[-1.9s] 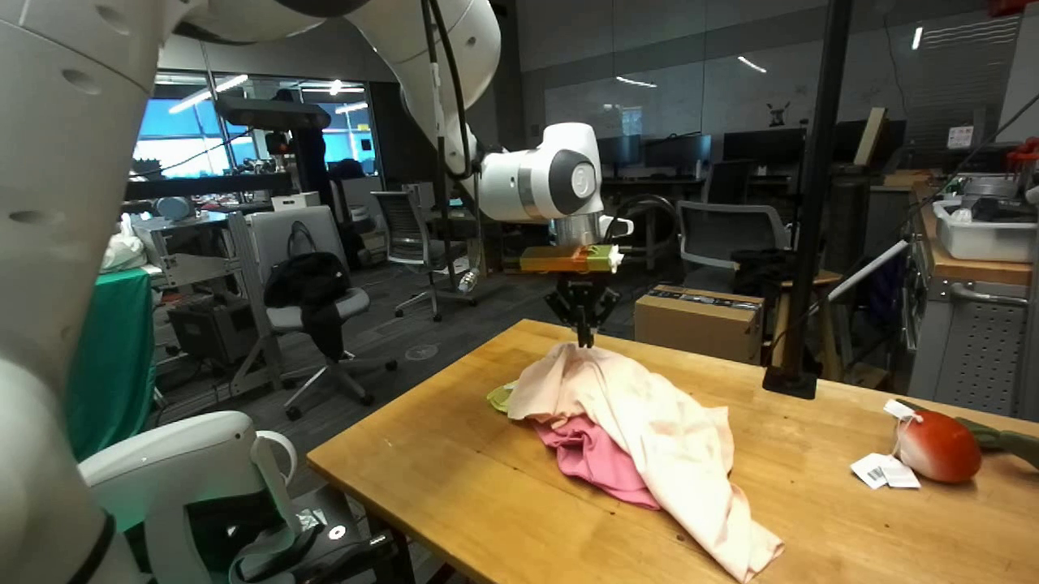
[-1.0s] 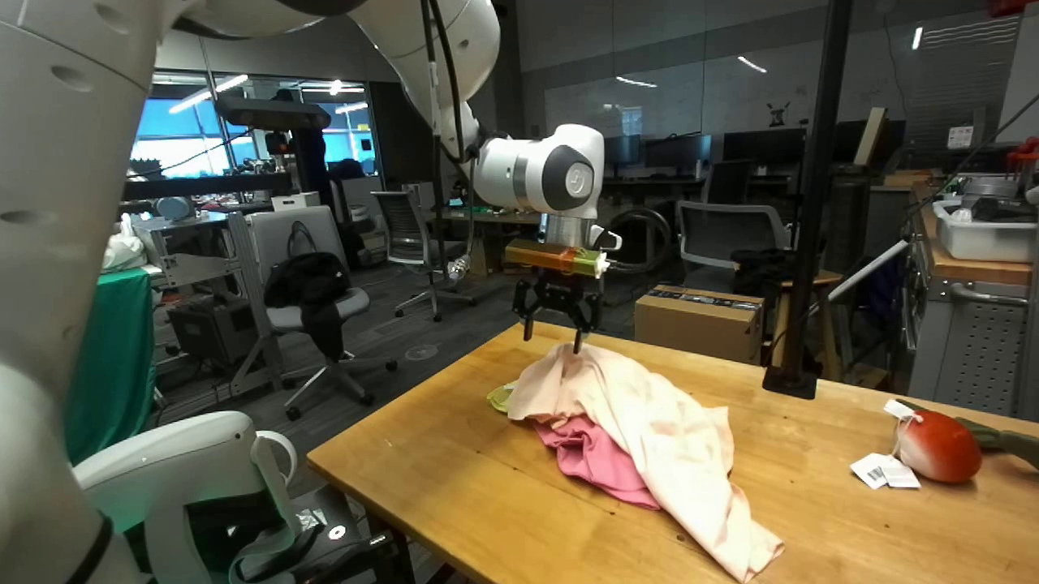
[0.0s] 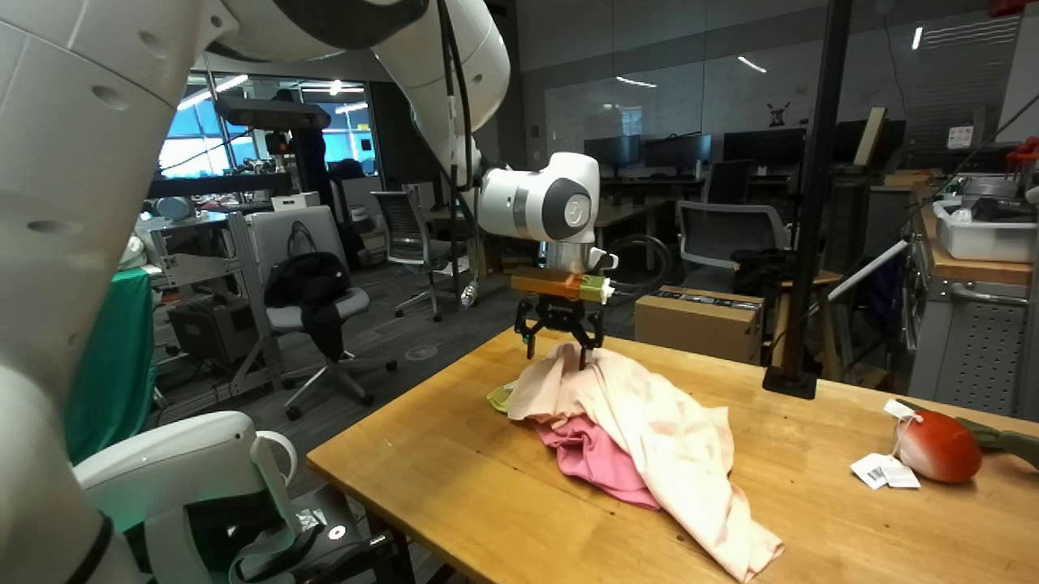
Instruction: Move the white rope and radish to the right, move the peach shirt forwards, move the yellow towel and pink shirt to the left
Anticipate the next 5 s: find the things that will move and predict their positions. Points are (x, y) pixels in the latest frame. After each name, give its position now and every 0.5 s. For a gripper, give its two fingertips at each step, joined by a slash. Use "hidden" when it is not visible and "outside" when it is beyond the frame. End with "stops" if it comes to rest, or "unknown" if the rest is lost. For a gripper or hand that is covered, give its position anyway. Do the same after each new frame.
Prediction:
peach shirt: (648, 435) (648, 437) (649, 438) (652, 439) (660, 436) (667, 433) (673, 426) (675, 420) stops
gripper: (581, 367)/(533, 358) (582, 380)/(535, 374) (578, 384)/(546, 382) (569, 382)/(565, 381) (582, 370)/(578, 370) (606, 341)/(603, 342) (655, 313)/(651, 314) (669, 303)/(666, 305) (648, 304)/(645, 305) (643, 301)/(640, 303) (663, 318)/(660, 321)

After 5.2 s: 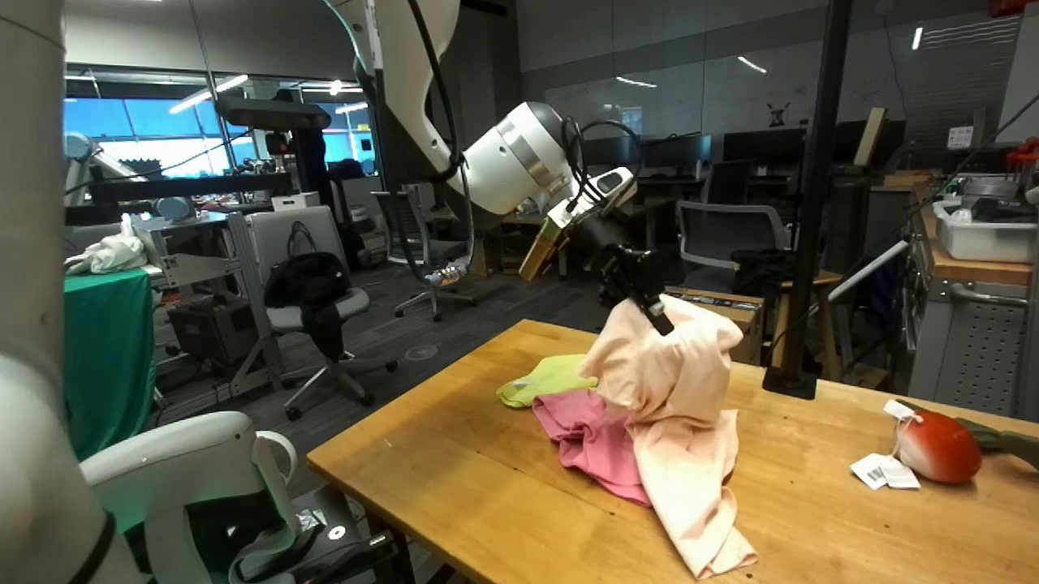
peach shirt: (675, 417) (674, 433) (669, 460) (665, 494) stops
gripper: (669, 329)/(666, 331) (664, 369)/(660, 370) (657, 410)/(652, 410) (669, 415)/(641, 417) (672, 369)/(629, 375) (635, 332)/(595, 332) (607, 330)/(563, 325) (591, 353)/(544, 351) (596, 360)/(549, 364) (607, 357)/(560, 362) (616, 367)/(569, 371)

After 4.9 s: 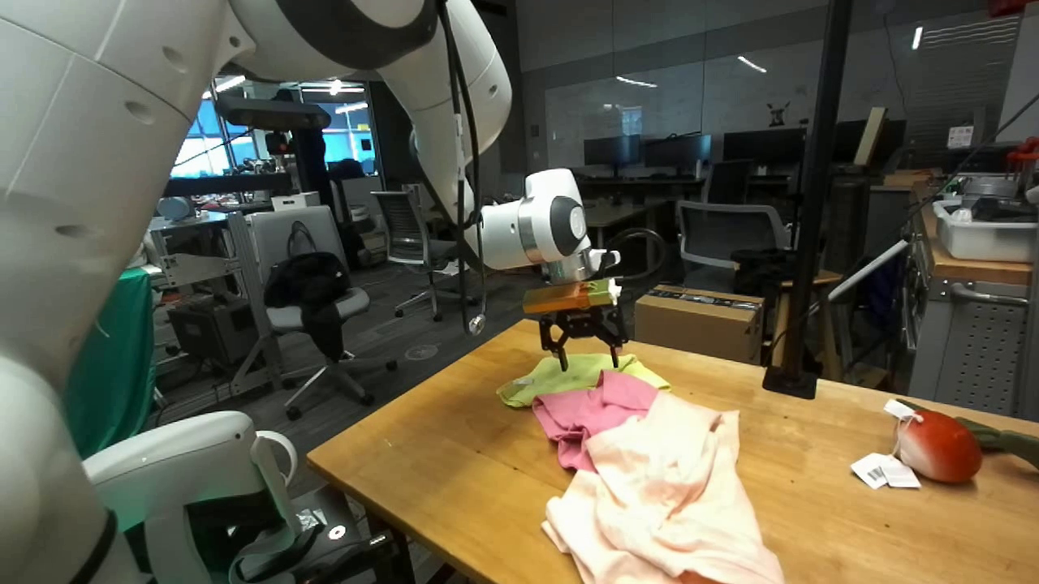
yellow towel: (580, 380) (579, 380) (578, 381) (576, 381) (573, 377) (570, 370) (560, 363) (549, 356) stops
gripper: (615, 364)/(567, 368) (613, 376)/(566, 378) (604, 383)/(557, 385) (604, 386)/(556, 387) (599, 383)/(553, 384) (593, 370)/(549, 372) (579, 363)/(536, 366) (567, 355)/(526, 356) (571, 352)/(532, 349) (569, 349)/(530, 347) (564, 320)/(522, 320)

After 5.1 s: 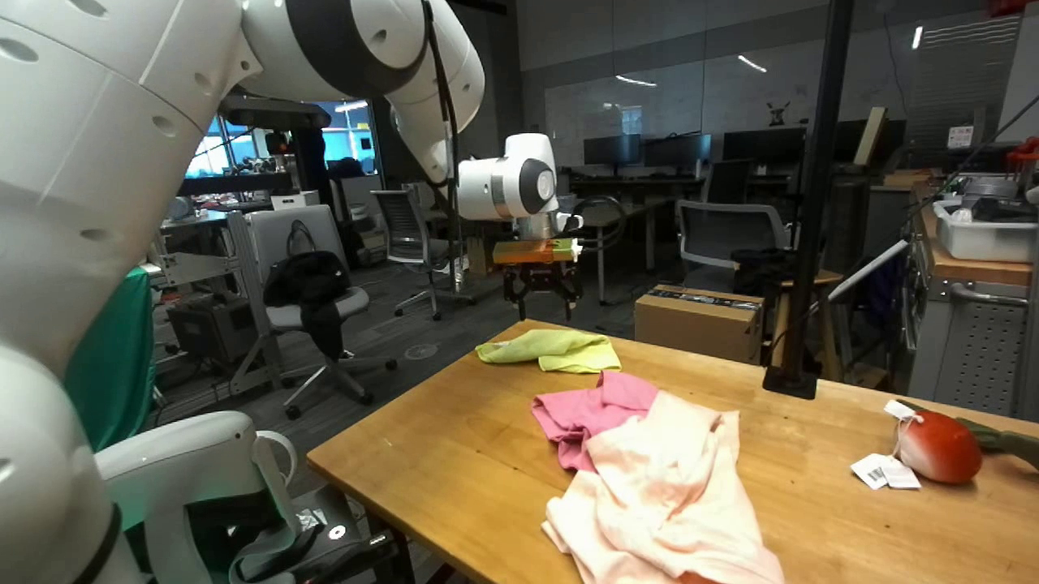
peach shirt: (664, 501) (664, 501) (664, 501) (664, 501) (664, 501) (664, 501) (662, 500) (648, 495) (636, 490) stops
pink shirt: (610, 433) (610, 433) (610, 433) (610, 433) (610, 434) (609, 435) (606, 435) (582, 427) (562, 420) stops
gripper: (568, 318)/(526, 319) (606, 340)/(558, 343) (634, 374)/(582, 378) (640, 395)/(586, 398) (651, 411)/(594, 409) (650, 413)/(595, 403) (649, 428)/(593, 420) (632, 419)/(579, 414) (596, 405)/(548, 391) (593, 404)/(547, 387) (603, 390)/(555, 381)

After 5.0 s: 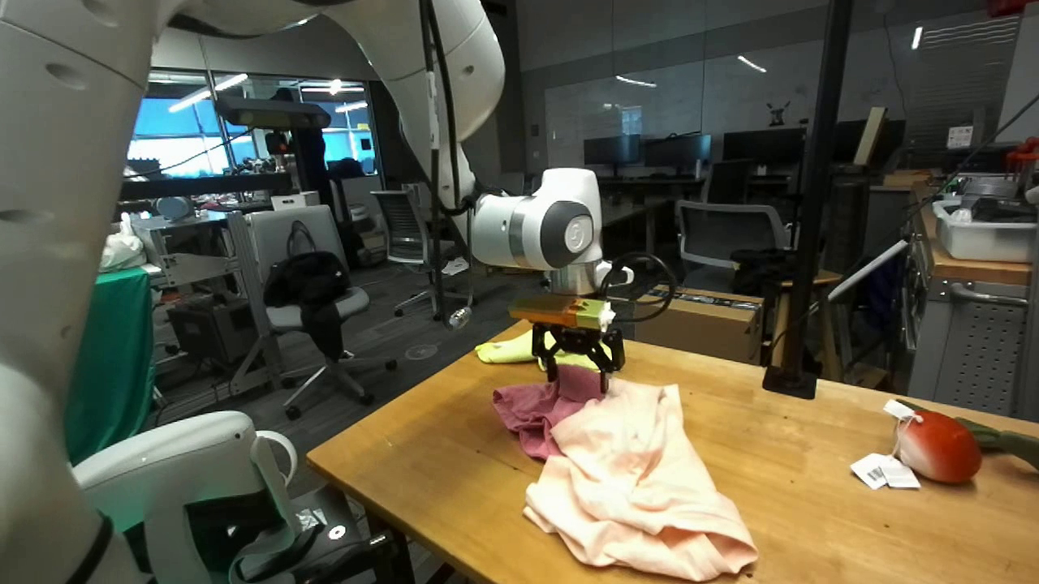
peach shirt: (635, 488) (635, 488) (635, 488) (635, 488) (631, 484) (634, 480) (667, 482) (708, 478) (704, 459) (694, 434) (697, 431)
pink shirt: (560, 419) (560, 419) (560, 419) (559, 420) (558, 419) (575, 413) (625, 409) (665, 396) (657, 371) (658, 339) (658, 338)
gripper: (603, 390)/(555, 381) (590, 387)/(540, 378) (586, 387)/(538, 378) (586, 409)/(539, 398) (581, 413)/(546, 404) (572, 407)/(564, 405) (636, 394)/(631, 394) (681, 388)/(675, 389) (657, 352)/(652, 353) (663, 314)/(658, 315) (667, 293)/(663, 294)

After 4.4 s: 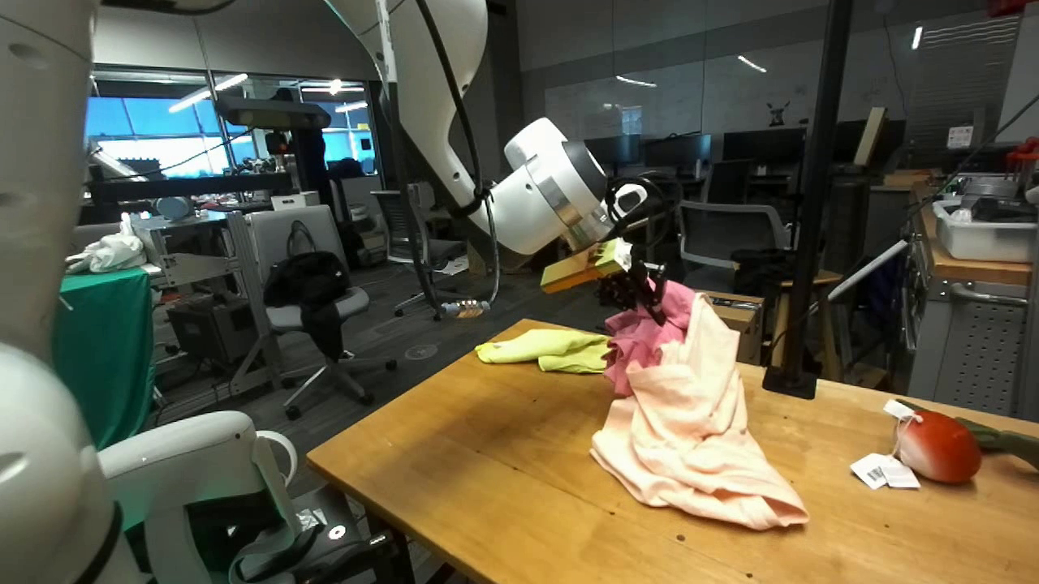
peach shirt: (693, 435) (697, 432) (700, 429) (722, 451) (740, 469) stops
pink shirt: (657, 339) (658, 338) (659, 338) (650, 351) (617, 362) (574, 364) (529, 364) (484, 365) (442, 391) (457, 408) (466, 415)
gripper: (661, 320)/(656, 321) (668, 295)/(663, 296) (670, 305)/(665, 306) (664, 323)/(659, 325) (640, 331)/(635, 333) (593, 337)/(588, 337) (547, 339)/(543, 337) (508, 350)/(503, 347) (463, 372)/(458, 370) (473, 384)/(469, 383) (492, 389)/(472, 383)

